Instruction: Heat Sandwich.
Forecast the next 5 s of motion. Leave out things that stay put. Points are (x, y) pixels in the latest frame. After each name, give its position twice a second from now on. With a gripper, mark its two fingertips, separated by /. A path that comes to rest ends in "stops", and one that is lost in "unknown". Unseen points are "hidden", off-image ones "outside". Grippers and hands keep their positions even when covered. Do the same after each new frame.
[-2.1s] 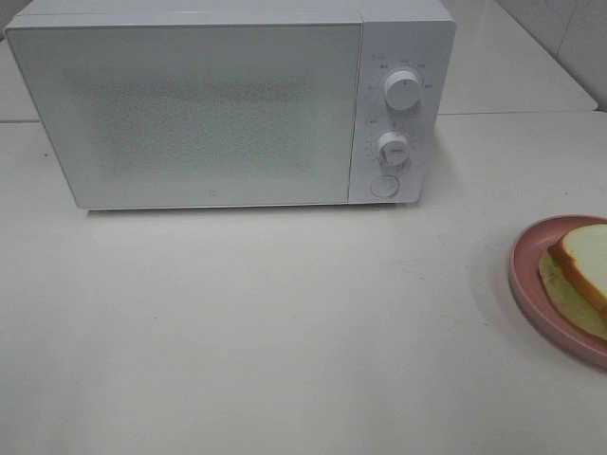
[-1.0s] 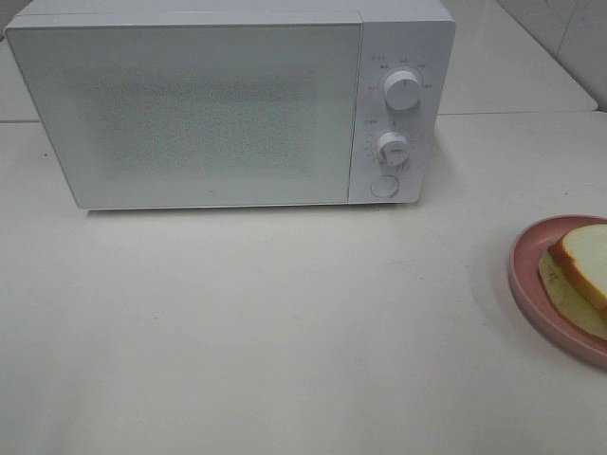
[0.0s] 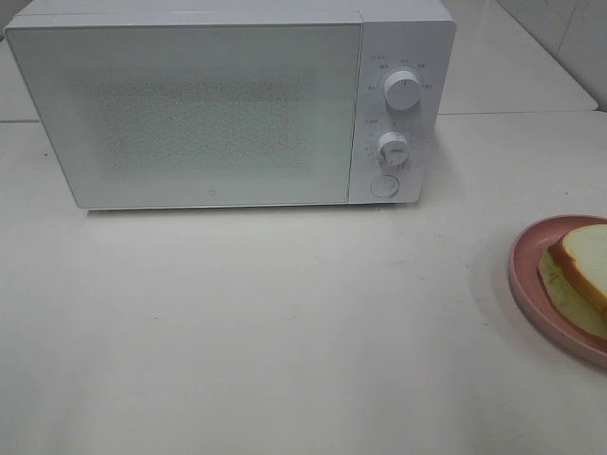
black robot gripper: outside (577, 159)/(586, 156) (559, 151)/(569, 148) (517, 158)/(528, 155) (468, 179)/(479, 177) (418, 199)/(429, 199) (404, 203)/(413, 207) (412, 202)/(417, 209) (417, 205)/(417, 214) (416, 210)/(416, 220) (400, 201)/(400, 210)

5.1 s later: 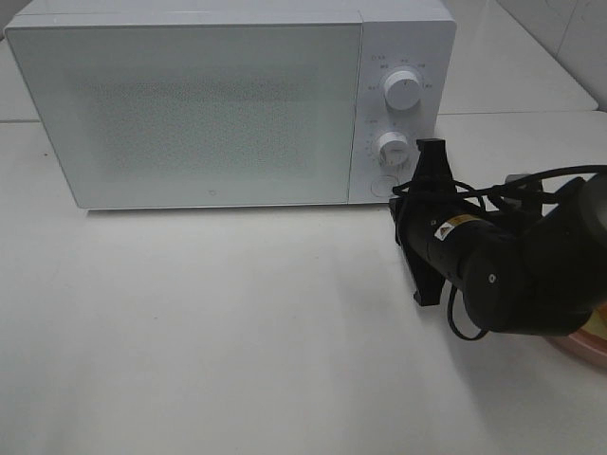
white microwave door: (194, 116) (194, 116) (194, 116) (194, 116) (194, 116) (170, 148) (130, 198) (99, 220) stops
black robot gripper: (396, 199)/(396, 208) (384, 185)/(384, 192) (384, 182)/(384, 190) (381, 182)/(381, 190) (381, 181)/(381, 188) (381, 180)/(381, 188) (380, 180)/(380, 188) (381, 179)/(381, 187) (388, 178)/(388, 186) (387, 201)/(388, 209) (375, 202)/(388, 219)

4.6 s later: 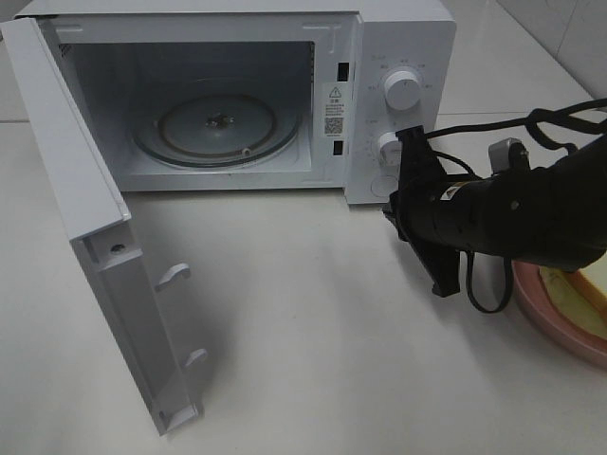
black robot gripper: (386, 207)/(388, 214) (372, 201)/(388, 220) (432, 256)/(457, 252) (493, 311)/(526, 284) (487, 334)/(546, 287) (514, 324)/(569, 279) (514, 330)/(570, 285) (505, 343)/(565, 296) (502, 348)/(563, 300) (519, 333)/(554, 304) (529, 324)/(548, 306)

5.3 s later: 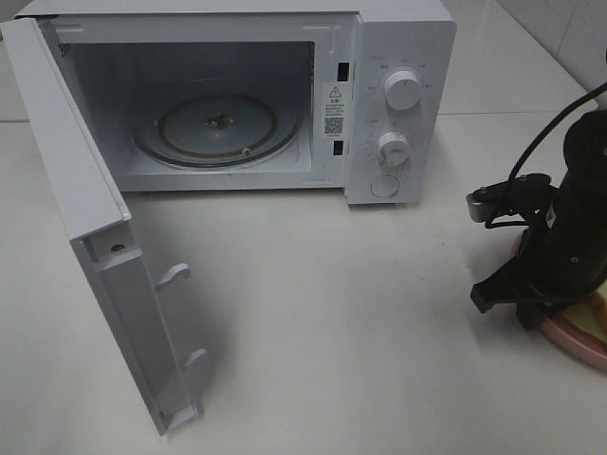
pink plate with sandwich: (600, 289) (602, 289) (603, 282) (595, 271) (571, 268) (537, 268) (502, 262) (461, 251) (438, 244) (404, 234) (388, 220)
black robot gripper: (529, 324)/(548, 306) (535, 330)/(552, 312) (549, 330)/(563, 312) (553, 323)/(565, 306) (544, 328)/(553, 308) (532, 338)/(536, 317) (521, 335)/(521, 313) (503, 322)/(500, 299) (487, 314)/(484, 291) (467, 295)/(460, 273) (458, 272)/(449, 251)

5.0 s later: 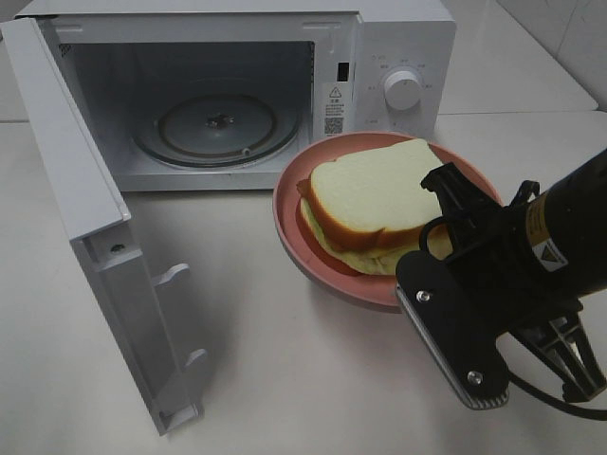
pink plate with sandwich: (388, 220) (365, 211) (343, 205) (323, 191) (298, 186) (267, 187) (237, 189) (218, 175) (203, 158) (197, 148) (201, 138)
black robot gripper: (458, 272)/(449, 251) (438, 263)/(428, 242) (418, 257)/(408, 236) (393, 241)/(384, 221) (362, 229)/(353, 211) (329, 224)/(320, 207) (296, 219)/(287, 203) (273, 202)/(265, 187) (254, 182)/(246, 168) (238, 173)/(231, 159) (228, 166)/(224, 151)

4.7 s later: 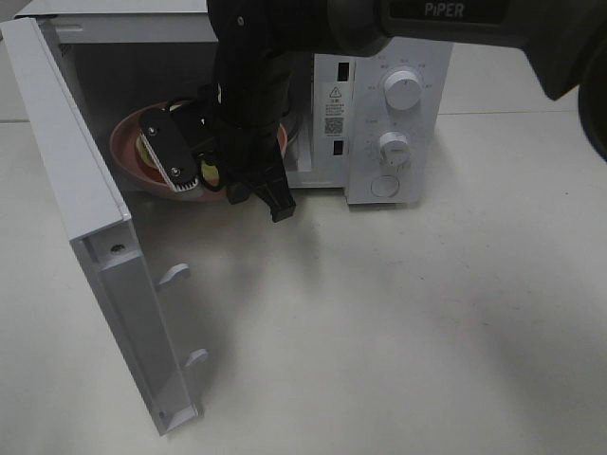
pink plate with sandwich: (198, 147) (202, 132) (207, 123) (211, 122) (209, 129) stops
black robot gripper: (233, 173)/(228, 159) (225, 160)/(221, 146) (228, 152)/(224, 139) (230, 152)/(228, 136) (226, 168)/(220, 119) (226, 171)/(222, 112) (239, 178)/(235, 117) (251, 185)/(249, 121) (268, 194)/(267, 128) (301, 210)/(303, 140) (336, 227)/(344, 152)

